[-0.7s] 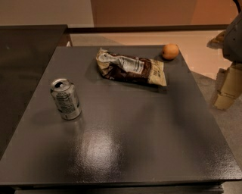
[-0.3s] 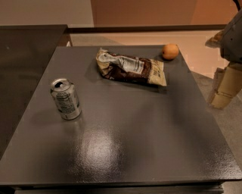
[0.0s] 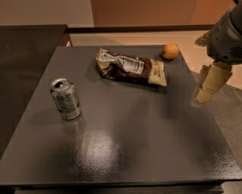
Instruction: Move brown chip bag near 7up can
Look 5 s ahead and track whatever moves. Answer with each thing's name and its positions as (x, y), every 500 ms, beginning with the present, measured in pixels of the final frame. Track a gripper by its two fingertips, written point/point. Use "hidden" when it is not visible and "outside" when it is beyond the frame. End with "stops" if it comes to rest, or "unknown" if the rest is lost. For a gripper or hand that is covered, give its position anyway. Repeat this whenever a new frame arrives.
brown chip bag: (131, 68) (131, 68) (131, 68) (131, 68) (131, 68) (131, 68) (131, 68) (131, 67) (129, 69) (123, 73) (116, 80)
robot gripper: (195, 104)/(197, 42) (171, 95)/(179, 39) (153, 88)/(164, 38) (140, 86)/(151, 39) (133, 88)/(145, 45) (133, 89)/(143, 50) (134, 85)/(142, 57) (136, 79)/(140, 65) (136, 75)/(139, 67) (132, 75)/(135, 68) (125, 81)/(128, 74)

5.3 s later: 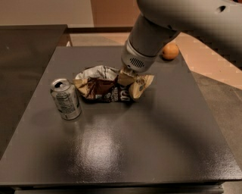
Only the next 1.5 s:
brown chip bag: (113, 84) (112, 86) (111, 89) (111, 90)
silver 7up can: (66, 99) (64, 100) (62, 101) (60, 102)
robot gripper: (120, 85)/(124, 78) (119, 88)/(122, 80) (117, 92)/(122, 79) (116, 95)/(123, 78)

